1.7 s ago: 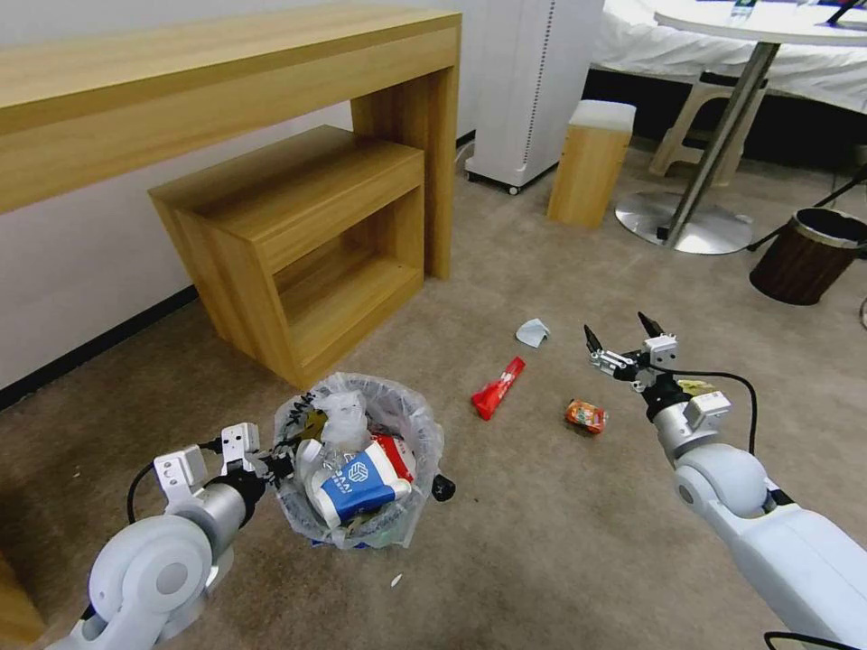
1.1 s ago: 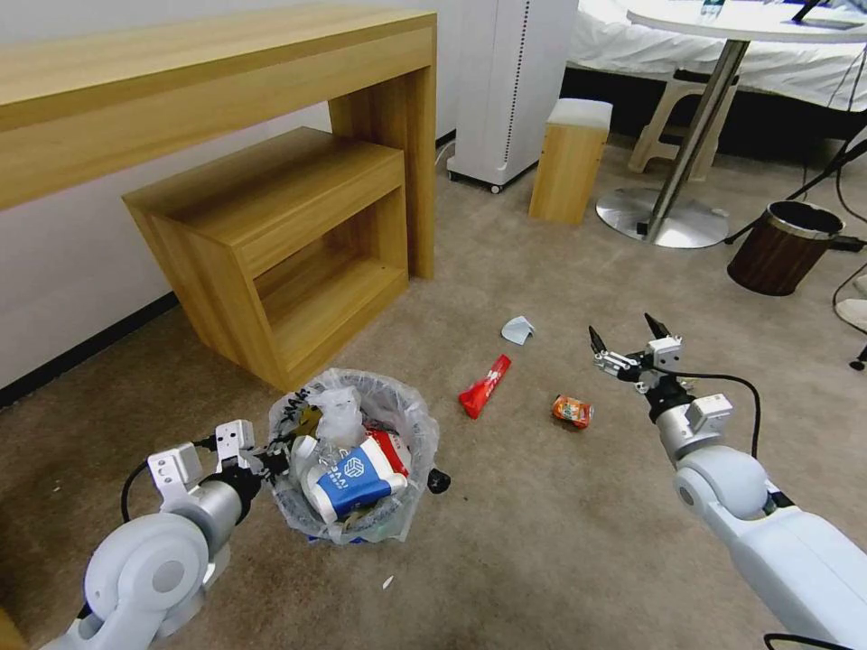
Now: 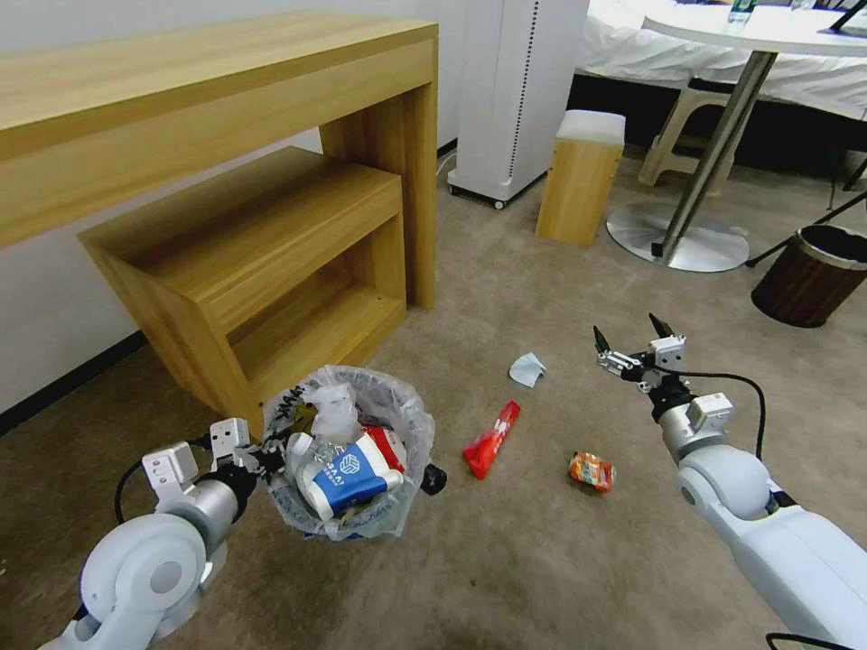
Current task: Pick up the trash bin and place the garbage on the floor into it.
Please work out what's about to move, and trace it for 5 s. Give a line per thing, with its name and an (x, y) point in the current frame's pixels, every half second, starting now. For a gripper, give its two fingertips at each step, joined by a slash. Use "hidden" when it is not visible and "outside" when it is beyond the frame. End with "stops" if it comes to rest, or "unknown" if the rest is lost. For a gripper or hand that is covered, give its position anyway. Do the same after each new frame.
trash bin with plastic liner: (348, 454) (355, 460) (362, 467) (362, 470) (358, 470) (356, 469) (355, 468) (357, 470) stops
crushed orange can: (591, 471) (594, 481) (596, 490) (597, 494) (597, 494) (601, 504) (607, 520) stops
red wrapper: (492, 440) (492, 449) (493, 457) (493, 460) (493, 460) (494, 469) (497, 482) stops
robot's left gripper: (289, 436)/(289, 436) (294, 441)/(294, 441) (303, 445)/(303, 444) (299, 447)/(299, 447) (298, 447)/(298, 447) (298, 447)/(298, 447) (297, 446)/(298, 446) (298, 450)/(298, 450) stops
robot's right gripper: (652, 316)/(596, 329) (648, 317)/(592, 330) (651, 316)/(595, 331) (645, 321)/(589, 336) (637, 324)/(583, 339) (637, 324)/(584, 339) (638, 323)/(585, 338) (638, 330)/(584, 350) (618, 371)/(575, 403) (642, 466)/(606, 505) (648, 506)/(615, 545)

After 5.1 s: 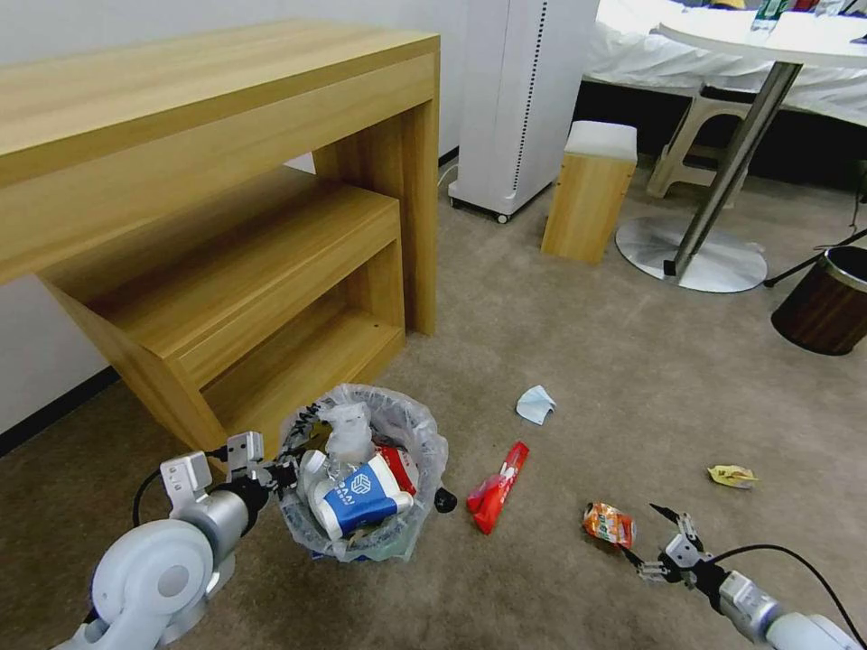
crushed orange can: (608, 525) (608, 525) (608, 525) (614, 517) (615, 509) (577, 441) (509, 397) (457, 402) (411, 416) (400, 429) (390, 435)
robot's right gripper: (654, 507)/(620, 545) (646, 513)/(615, 550) (636, 514)/(606, 548) (625, 512)/(610, 527) (616, 515)/(616, 515) (579, 435)/(579, 435) (516, 403)/(516, 403) (482, 402)/(482, 402) (416, 417)/(416, 418) (407, 429)/(405, 437) (422, 372)/(405, 410)

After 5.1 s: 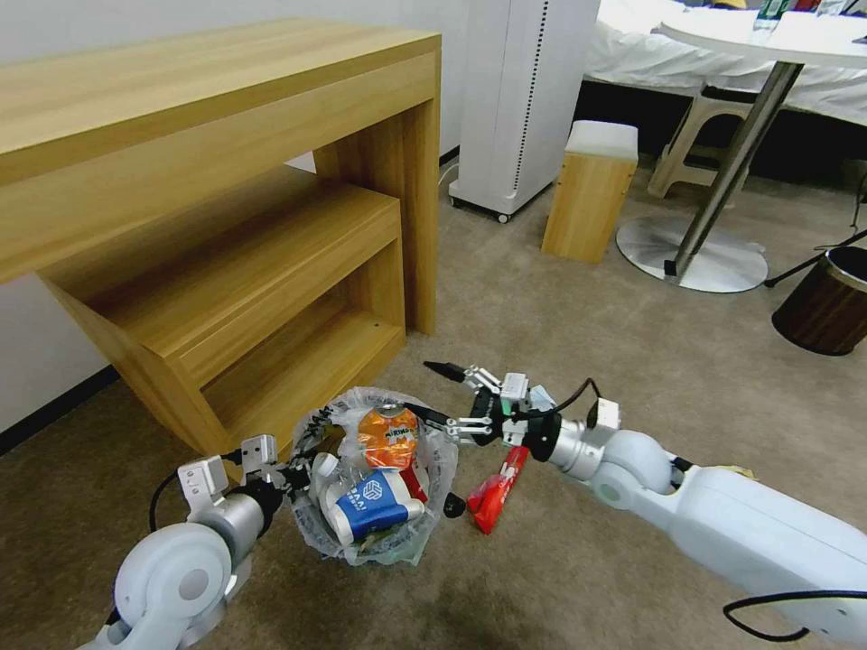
robot's right gripper: (434, 365)/(414, 409) (536, 359)/(505, 404) (581, 433)/(560, 481) (569, 442)/(570, 496) (542, 441)/(543, 488) (523, 447)/(526, 494) (488, 458)/(492, 504) (511, 462)/(515, 509) (503, 474)/(506, 516) (503, 485)/(504, 505) (506, 493)/(506, 494)

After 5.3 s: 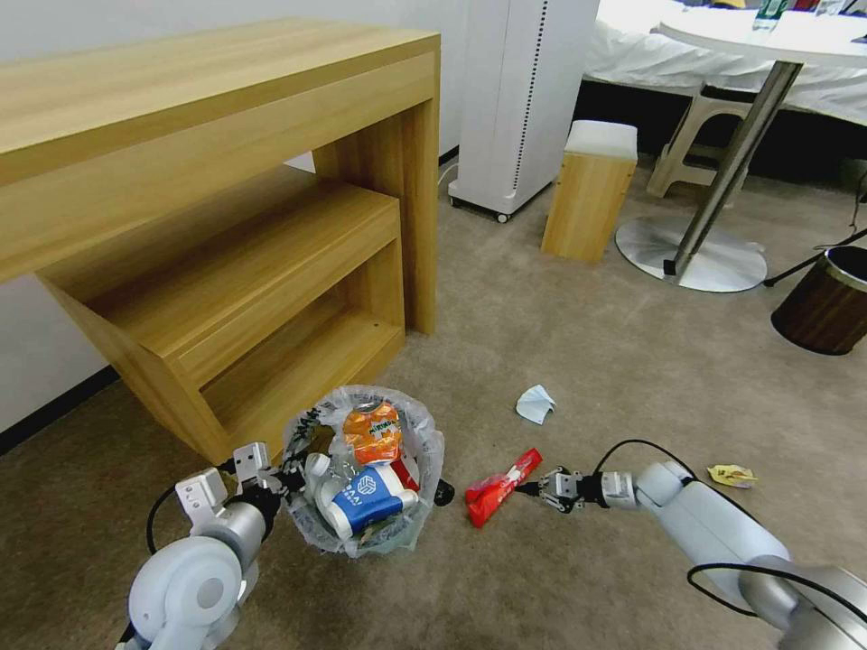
red wrapper: (500, 487) (500, 487) (500, 487) (500, 487) (500, 487) (503, 489) (507, 487) (526, 444) (490, 389) (410, 387) (363, 444)
robot's right gripper: (519, 489)/(519, 490) (518, 479)/(517, 480) (501, 467)/(500, 495) (504, 466)/(504, 508) (497, 477)/(496, 513) (499, 492)/(499, 505) (503, 493)/(503, 494) (523, 454)/(523, 454) (486, 395)/(486, 395) (409, 398)/(409, 398) (364, 452)/(364, 453)

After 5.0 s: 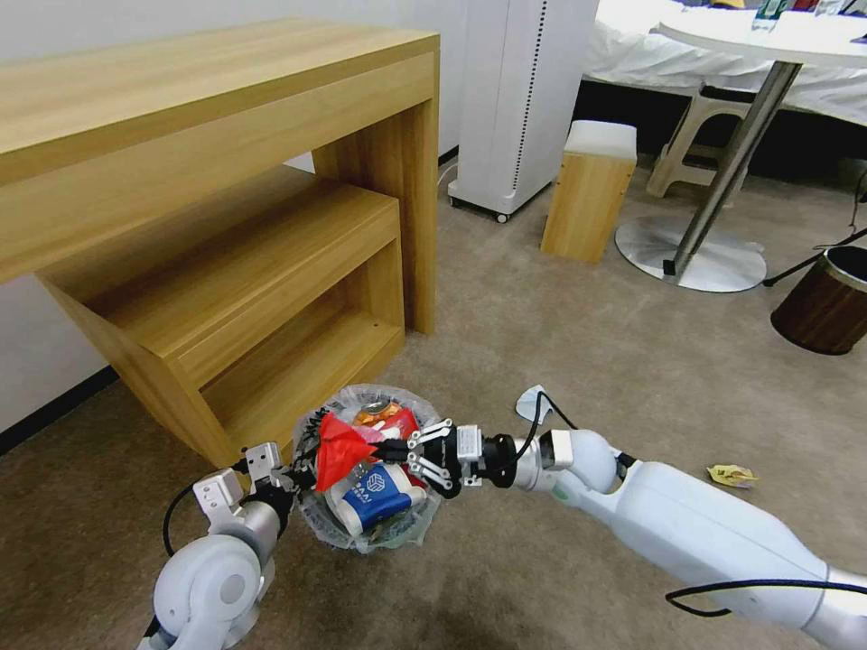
trash bin with plastic liner: (368, 469) (370, 467) (366, 466) (367, 469) (348, 487) (333, 499) (343, 494) (353, 491) (357, 491) (361, 491) (365, 491)
crushed orange can: (379, 431) (381, 431) (375, 432) (375, 435) (362, 450) (352, 461) (361, 457) (370, 454) (373, 454) stops
red wrapper: (363, 444) (374, 463) (373, 464) (378, 490) (355, 508) (336, 520) (344, 517) (352, 516) (356, 517) (360, 518) (363, 519)
robot's left gripper: (315, 455)/(315, 455) (315, 454)/(315, 454) (311, 454)/(311, 454) (310, 455)/(310, 455) (301, 465)/(301, 465) (277, 468)/(277, 468) (290, 463)/(290, 463) (299, 460)/(299, 460) (300, 458)/(300, 458) (303, 460)/(303, 460) (309, 461)/(309, 461)
robot's right gripper: (364, 452)/(364, 453) (378, 470)/(378, 470) (386, 450)/(384, 473) (403, 420)/(397, 483) (440, 359)/(421, 425) (490, 347)/(461, 404) (590, 331)/(544, 369) (651, 337)/(597, 365) (671, 337)/(615, 363) (689, 336)/(630, 360) (703, 338)/(642, 361)

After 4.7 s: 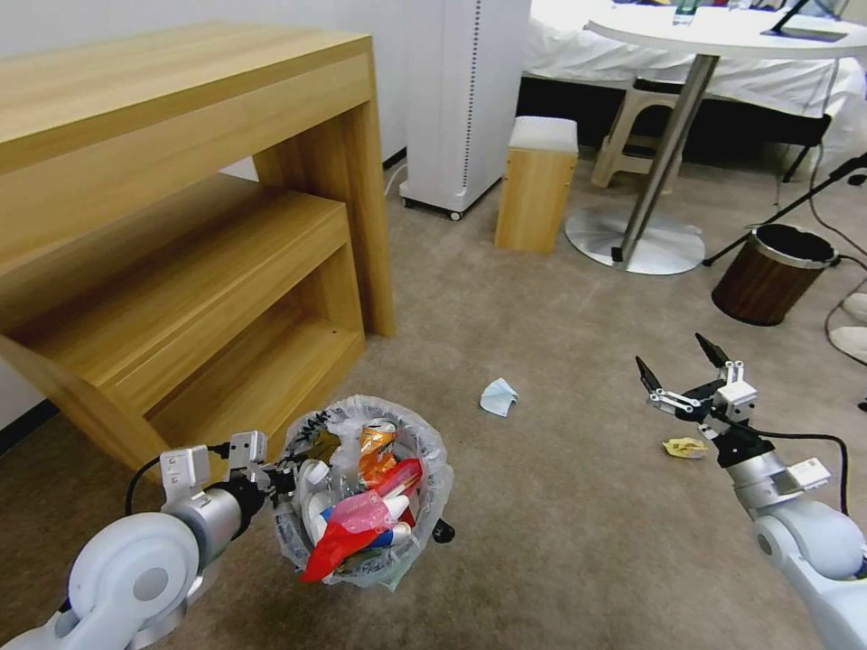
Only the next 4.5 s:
red wrapper: (362, 519) (364, 519) (364, 519) (364, 519) (364, 516) (365, 516) (366, 516) (373, 513) (374, 515) (381, 519)
robot's right gripper: (699, 337)/(638, 360) (707, 337)/(645, 360) (709, 337)/(647, 360) (710, 336)/(648, 358) (708, 335)/(646, 357) (704, 335)/(642, 357) (705, 343)/(644, 365) (704, 355)/(644, 375) (667, 372)/(618, 399) (592, 401)/(561, 438)

